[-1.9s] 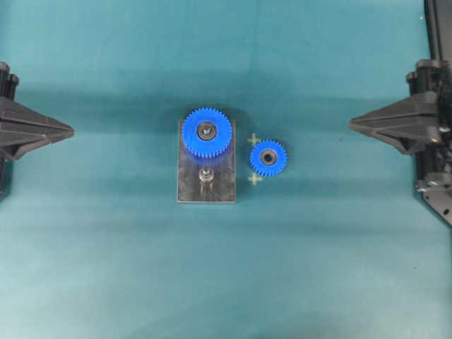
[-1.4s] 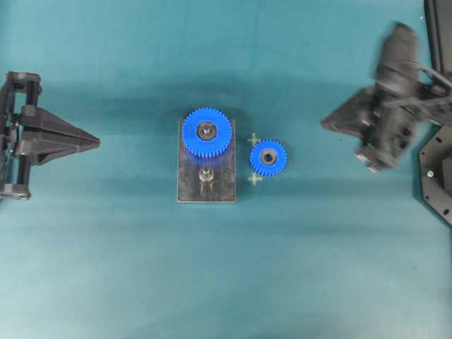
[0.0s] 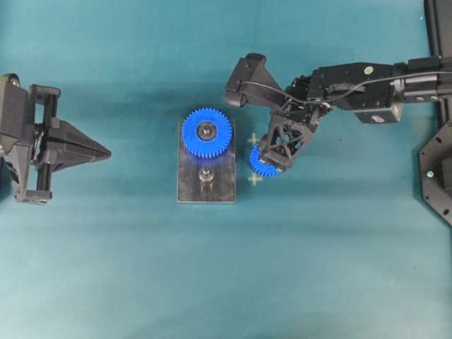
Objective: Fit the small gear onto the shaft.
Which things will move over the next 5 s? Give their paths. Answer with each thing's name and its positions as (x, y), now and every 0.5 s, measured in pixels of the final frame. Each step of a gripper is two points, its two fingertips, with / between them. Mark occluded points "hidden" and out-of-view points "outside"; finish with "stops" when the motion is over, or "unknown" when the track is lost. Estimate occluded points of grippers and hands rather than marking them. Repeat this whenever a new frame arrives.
small blue gear: (268, 157) (268, 157) (268, 157) (269, 157) (266, 158) (245, 163) (224, 168) (207, 172) stops
robot's right gripper: (268, 156)/(284, 124) (269, 155)/(285, 123) (270, 155)/(286, 124) (270, 162)/(285, 131) (272, 150)/(279, 137) (243, 154)/(250, 139) (212, 164)/(218, 149) (213, 167)/(218, 152) (209, 165)/(215, 150) (211, 170)/(220, 146) (215, 169)/(224, 146)

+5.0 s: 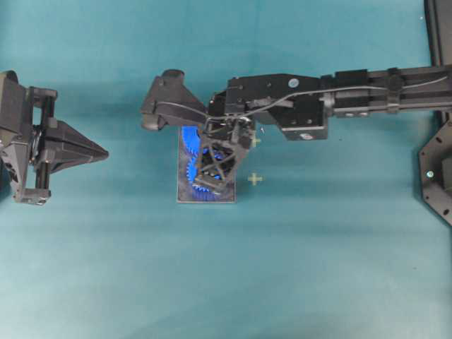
robot's right gripper: (215, 169)/(224, 146) (212, 151)/(213, 149) (230, 165)/(231, 164) (219, 152)/(220, 151) (209, 150)/(210, 150) (232, 165)/(233, 164) (200, 152)/(200, 151) (232, 165)/(232, 164) (216, 157)/(216, 157) (220, 164)/(220, 164) (227, 166)/(227, 166)

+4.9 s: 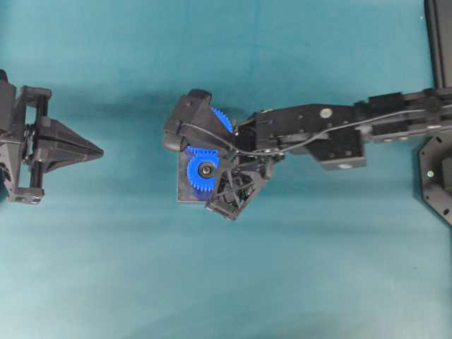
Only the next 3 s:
robot's right gripper: (232, 180)/(232, 179) (219, 154)/(219, 154) (217, 194)/(218, 193) (199, 184)/(199, 184) (201, 176)/(202, 175) (218, 164)/(218, 164) (226, 150)/(226, 149)

